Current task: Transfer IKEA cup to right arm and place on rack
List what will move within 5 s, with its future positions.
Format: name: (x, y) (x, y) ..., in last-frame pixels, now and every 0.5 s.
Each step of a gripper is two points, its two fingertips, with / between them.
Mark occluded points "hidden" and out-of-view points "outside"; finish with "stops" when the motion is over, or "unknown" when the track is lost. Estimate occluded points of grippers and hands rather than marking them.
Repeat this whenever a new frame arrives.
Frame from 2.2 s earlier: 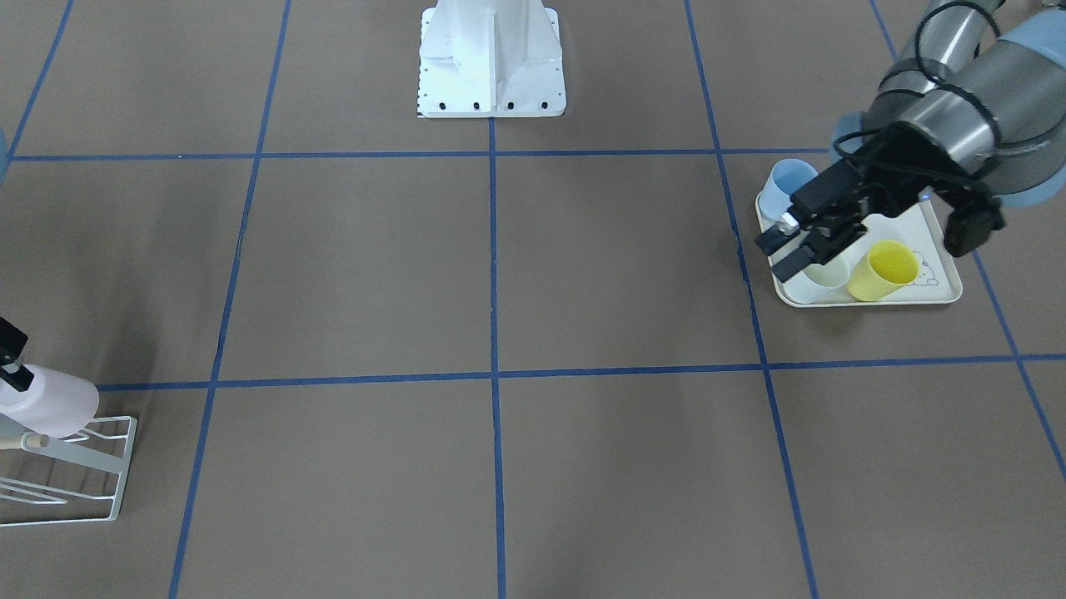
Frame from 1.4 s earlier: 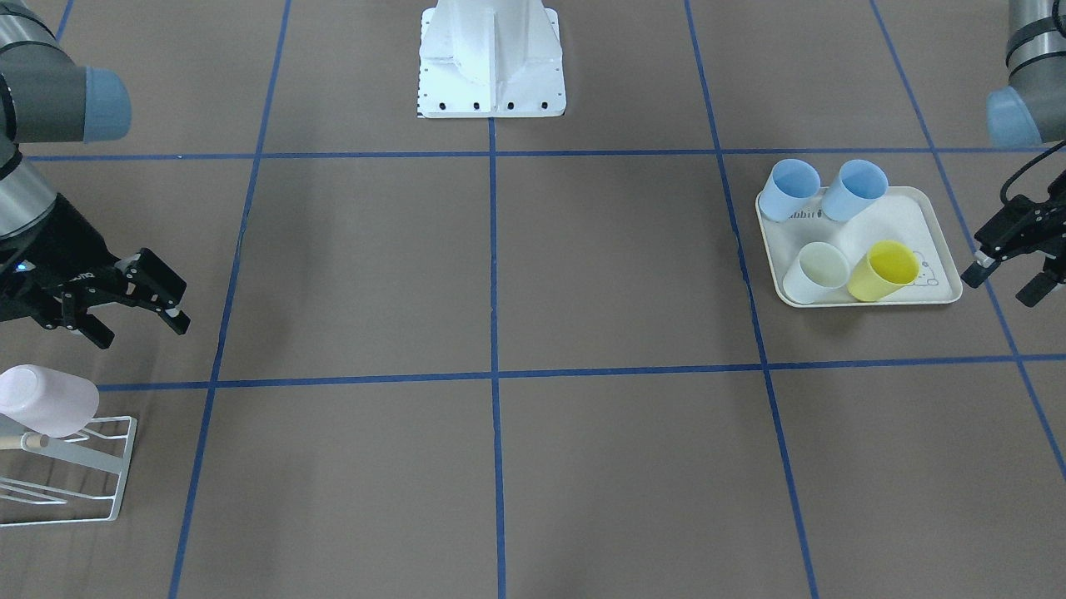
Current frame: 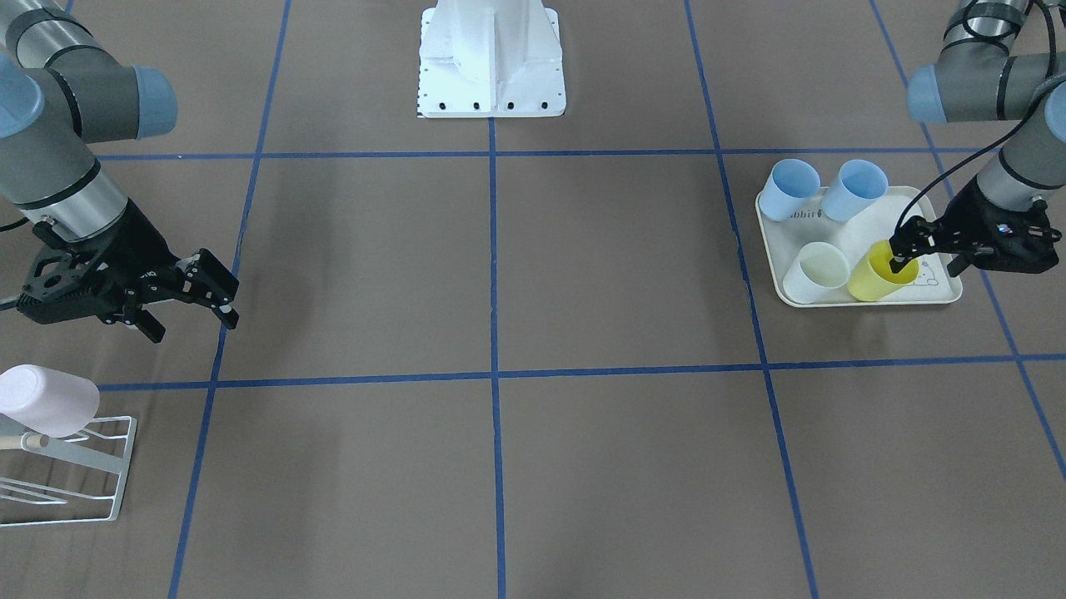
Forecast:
yellow cup: (883, 271) (908, 268) (933, 264) (927, 257) (815, 243) (665, 201) (535, 138) (512, 103) (512, 74) (513, 45) (506, 27)
robot's left gripper: (950, 272)/(894, 268) (918, 272)/(891, 269) (937, 263)/(936, 263) (972, 249)/(971, 249) (833, 242)/(832, 241) (606, 173)/(605, 173) (537, 124)/(536, 124) (522, 94)/(521, 94) (528, 62)/(528, 62) (529, 23)/(529, 23) (513, 11)/(514, 11)
robot's right gripper: (235, 324)/(168, 336) (237, 325)/(170, 336) (236, 326)/(169, 337) (238, 326)/(171, 337) (269, 317)/(203, 327) (378, 260)/(327, 278) (424, 142)/(402, 185) (400, 49)/(406, 118) outside/(412, 79) outside/(438, 63) outside/(446, 60)

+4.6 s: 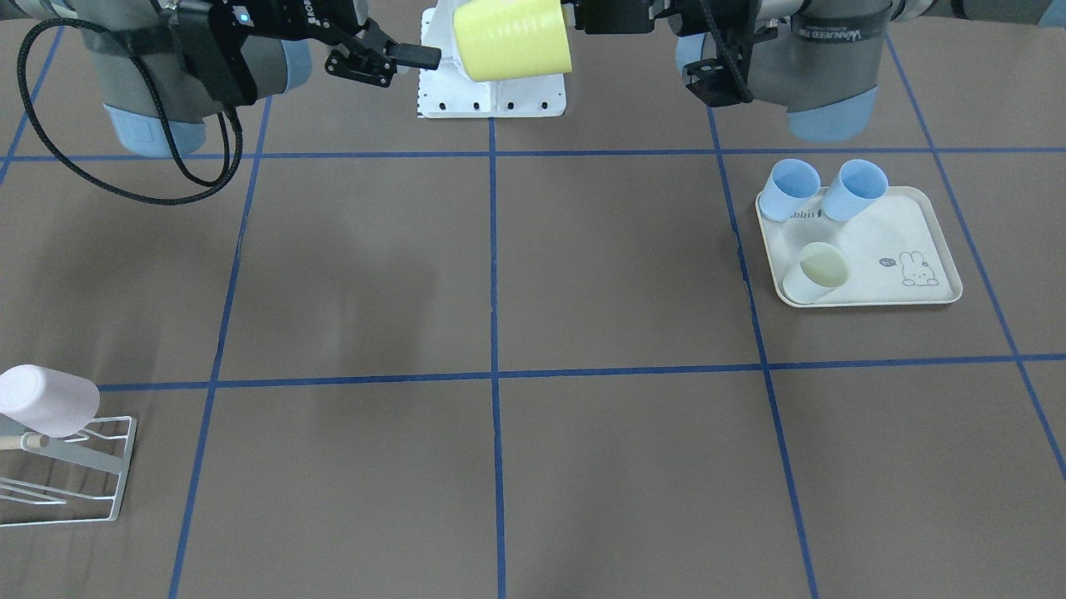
yellow cup: (513, 37) (503, 24) (493, 11) (490, 6) (491, 2) (491, 0) (491, 0) (473, 19) (397, 94) (343, 148) hidden
robot's left gripper: (525, 19)/(525, 20) (511, 6)/(511, 6) outside outside outside outside outside outside (562, 38)/(578, 43) (594, 118)/(607, 123) (597, 150)/(609, 160)
robot's right gripper: outside/(442, 60) outside/(447, 61) outside/(455, 60) outside/(463, 41) outside/(464, 38) outside/(468, 33) outside/(473, 24) outside/(469, 21) (408, 1)/(418, 67) (300, 147)/(291, 194) (87, 224)/(62, 258)

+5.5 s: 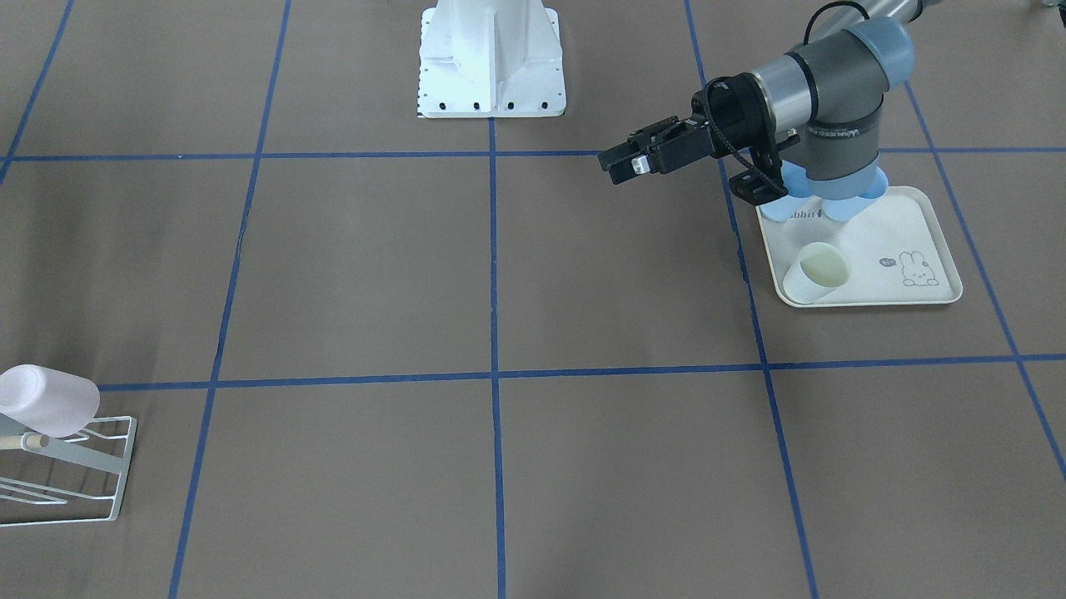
robot's left gripper: (600, 164)/(610, 175) (605, 175)/(614, 182) (605, 179)/(614, 187) (604, 180)/(612, 190) (605, 184)/(612, 194) (604, 185)/(612, 195) stops

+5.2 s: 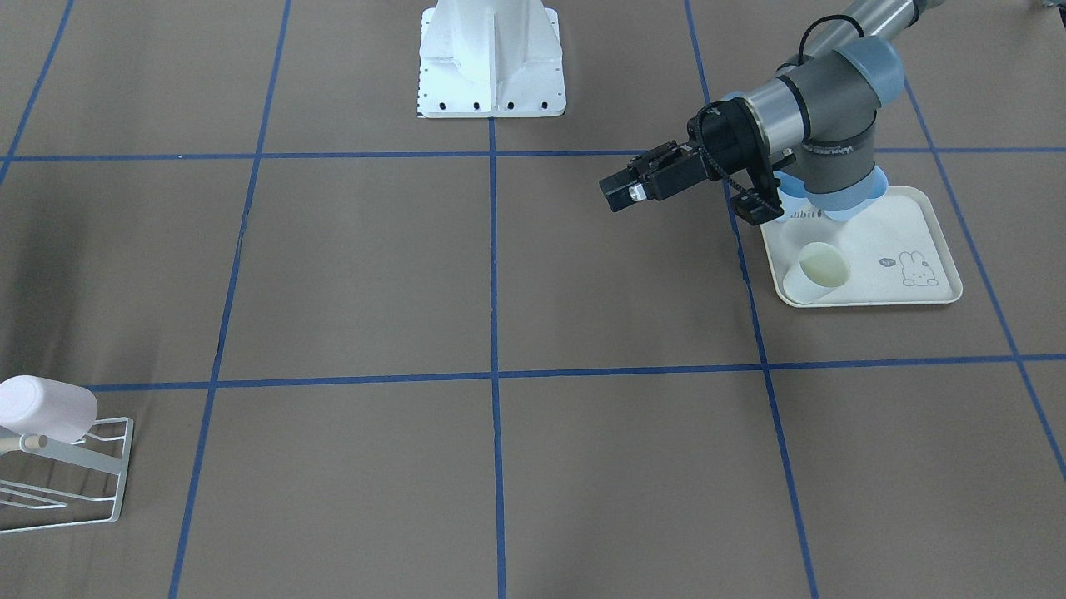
light blue cup: (855, 190) (855, 190) (855, 190) (855, 190) (855, 190) (855, 190) (855, 190) (855, 190) (855, 193) (852, 204) (841, 237)
robot's left gripper: (601, 191)/(608, 203) (632, 196)/(644, 205) (832, 245)/(853, 236) (987, 291)/(969, 277) (991, 263)/(951, 252) (936, 194)/(892, 188) (922, 181)/(876, 178) (903, 190)/(859, 189) (882, 197)/(862, 197) (893, 197)/(891, 197) (915, 225)/(914, 225)
robot's right gripper: outside outside outside outside outside outside outside outside outside stops

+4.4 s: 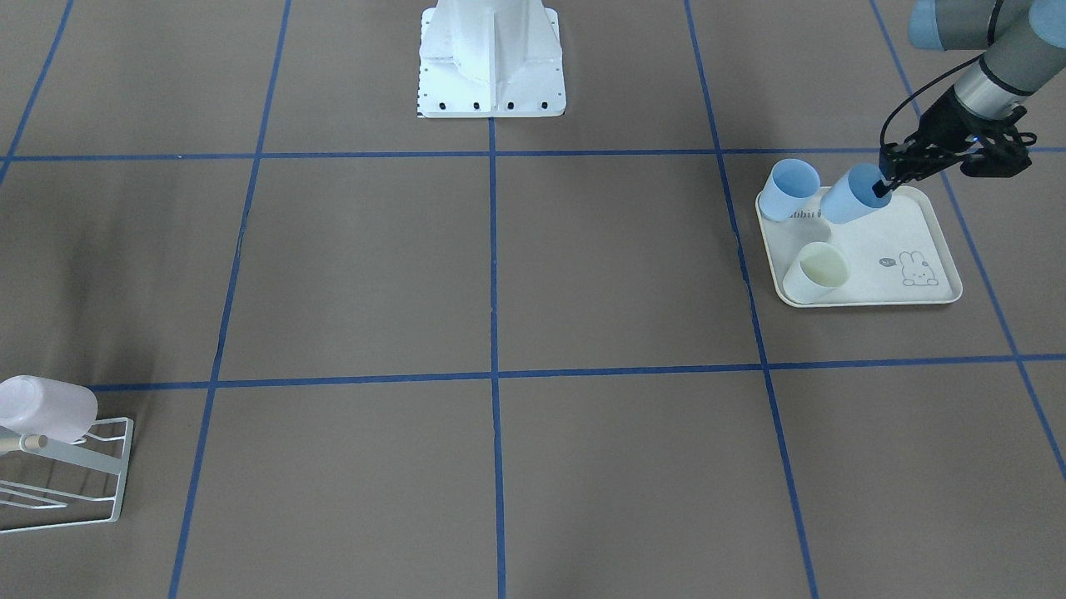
light blue cup: (855, 195) (844, 228) (830, 258) (702, 205) (573, 151) (475, 96) (485, 31) (487, 14) (487, 15) (485, 24) (483, 32)
robot's left gripper: (876, 194)/(875, 194) (922, 212)/(921, 212) (854, 255)/(853, 255) (650, 221)/(649, 221) (531, 158)/(530, 158) (497, 98)/(497, 98) (504, 26)/(505, 26) (508, 3)/(509, 3) (506, 16)/(506, 15) (505, 27)/(505, 26) (502, 34)/(502, 34)
robot's right gripper: outside (1, 342)/outside (31, 328)/outside (117, 288)/(66, 302) (203, 198)/(179, 232) (287, 66)/(279, 138) outside/(363, 74) outside/(412, 40) outside/(432, 28) outside/(446, 38) outside/(454, 56)

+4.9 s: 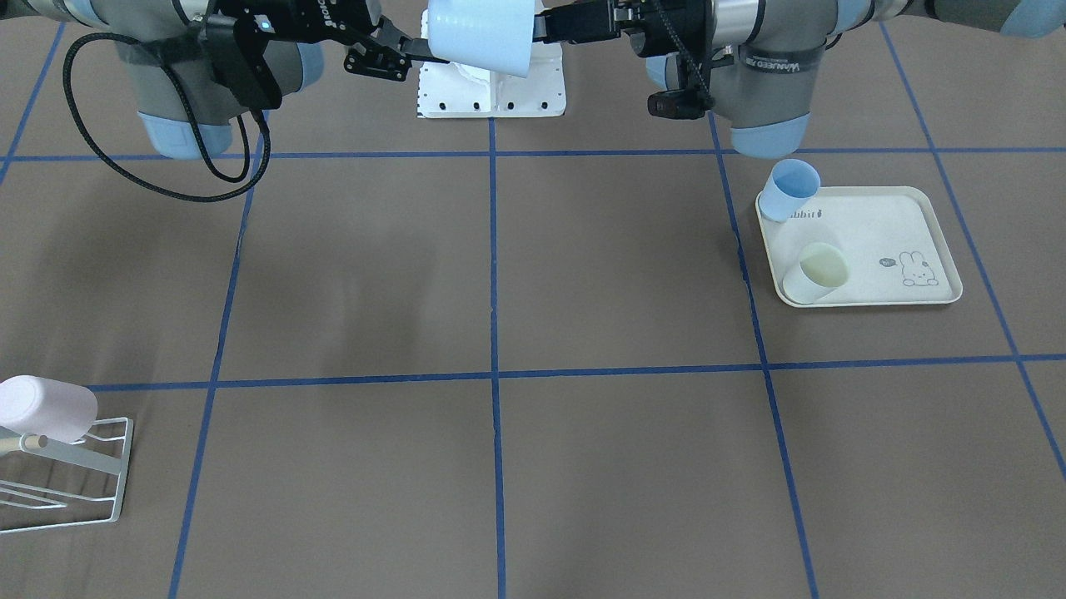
light blue cup: (483, 32) (484, 34) (485, 36) (485, 35) (485, 34) (485, 32) (478, 30) (388, 107) (229, 255) (70, 403) hidden
robot's left gripper: (502, 34)/(503, 34) (500, 34)/(500, 34) (504, 40)/(504, 40) (504, 40)/(505, 39) (504, 41)/(505, 40) (503, 40)/(504, 39) (515, 44)/(520, 29) (554, 90)/(563, 74) (581, 132)/(590, 116) (584, 141)/(592, 126) (585, 152)/(593, 140)
robot's right gripper: outside/(454, 53) outside/(458, 66) outside/(460, 61) outside/(464, 66) outside/(467, 68) (463, 6)/(470, 63) (460, 1)/(468, 60) (416, 43)/(422, 98) (284, 237)/(259, 277) (92, 368)/(33, 394) outside

